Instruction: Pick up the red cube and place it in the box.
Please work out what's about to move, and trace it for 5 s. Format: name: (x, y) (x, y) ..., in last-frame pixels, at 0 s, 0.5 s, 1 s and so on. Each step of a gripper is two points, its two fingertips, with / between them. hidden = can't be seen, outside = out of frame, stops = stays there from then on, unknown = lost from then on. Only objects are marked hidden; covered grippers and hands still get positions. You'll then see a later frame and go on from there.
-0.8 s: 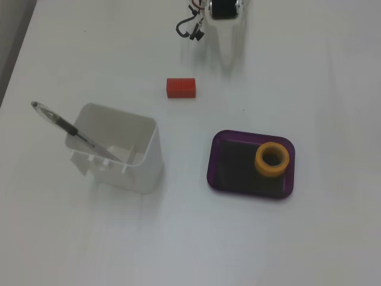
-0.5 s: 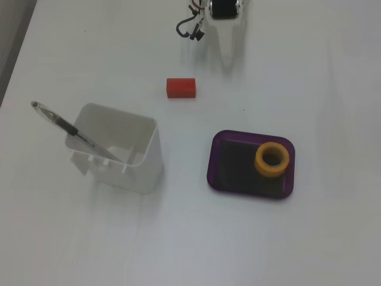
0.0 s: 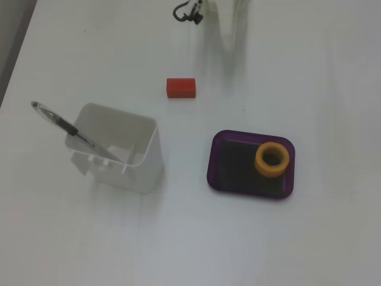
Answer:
red block: (181, 88) (181, 88) (181, 88) (181, 87) (182, 79) (220, 60) (243, 97) (243, 130) (243, 140) (243, 147) (243, 147)
gripper: (226, 41)/(226, 41) (189, 51)/(185, 59) (188, 69)/(183, 91) (178, 83)/(172, 105) (175, 82)/(174, 86) (222, 40)/(222, 41) (239, 101)/(238, 104) (241, 138)/(240, 142) (240, 144)/(240, 148) (239, 134)/(236, 154) (241, 42)/(236, 57)

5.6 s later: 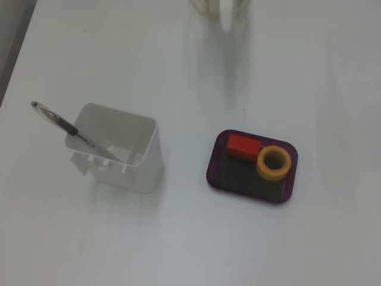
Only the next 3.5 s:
gripper: (230, 17)/(229, 25) (229, 49)/(227, 56) (228, 48)/(228, 48) (228, 54)/(228, 54) stops

